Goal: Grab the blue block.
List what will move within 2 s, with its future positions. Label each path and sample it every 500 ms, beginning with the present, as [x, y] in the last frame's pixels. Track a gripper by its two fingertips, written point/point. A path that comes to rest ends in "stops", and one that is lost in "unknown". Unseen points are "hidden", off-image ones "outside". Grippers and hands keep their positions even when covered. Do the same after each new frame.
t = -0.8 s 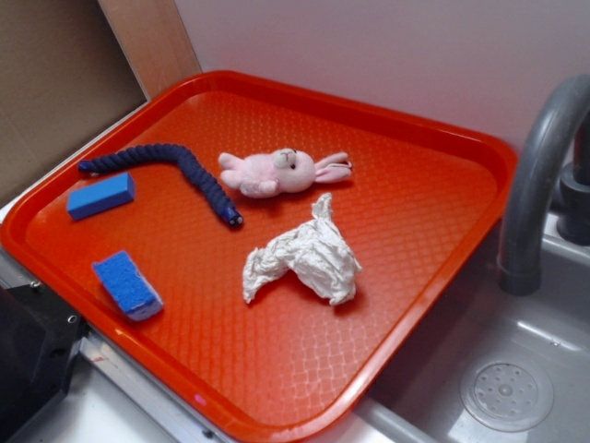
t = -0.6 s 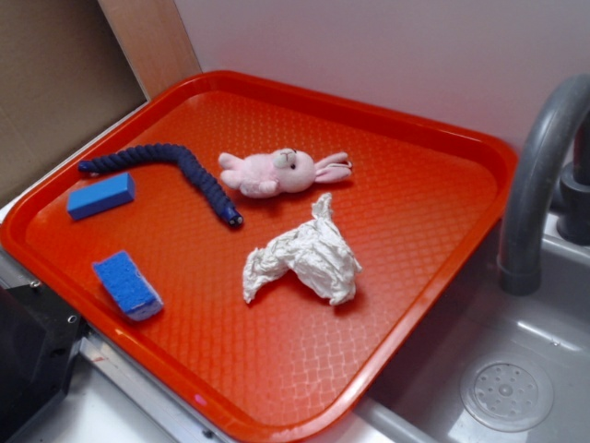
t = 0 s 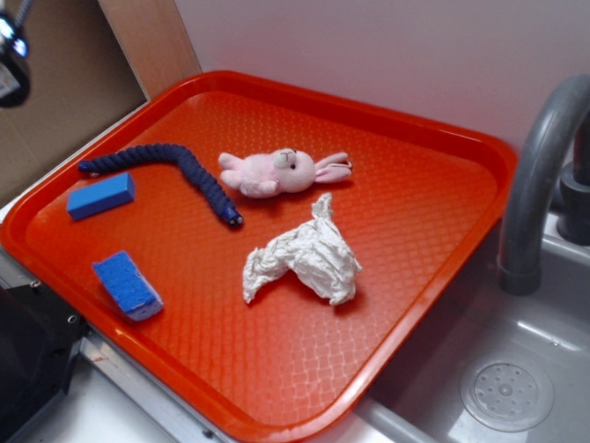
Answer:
robot's right gripper: [21, 50]/[31, 78] [75, 80]/[76, 116] [85, 128]/[89, 167] [100, 170]/[104, 211] [111, 178]/[113, 214]

